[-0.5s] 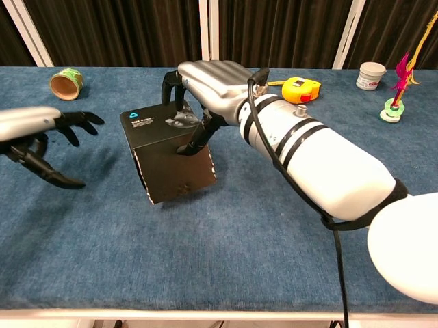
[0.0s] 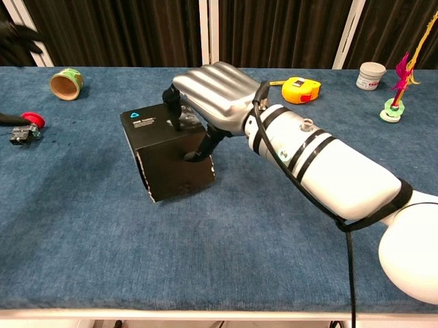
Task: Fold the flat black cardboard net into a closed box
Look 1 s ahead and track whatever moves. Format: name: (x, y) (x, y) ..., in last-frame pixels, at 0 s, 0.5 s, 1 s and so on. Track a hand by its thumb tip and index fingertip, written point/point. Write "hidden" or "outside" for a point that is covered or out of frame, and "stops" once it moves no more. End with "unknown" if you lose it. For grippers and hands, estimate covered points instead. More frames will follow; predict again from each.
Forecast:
left robot hand: (31, 122)/(45, 38) (22, 105)/(29, 10) outside
right robot hand: (185, 158)/(178, 129) (188, 157)/(181, 135) (215, 115)/(192, 78)

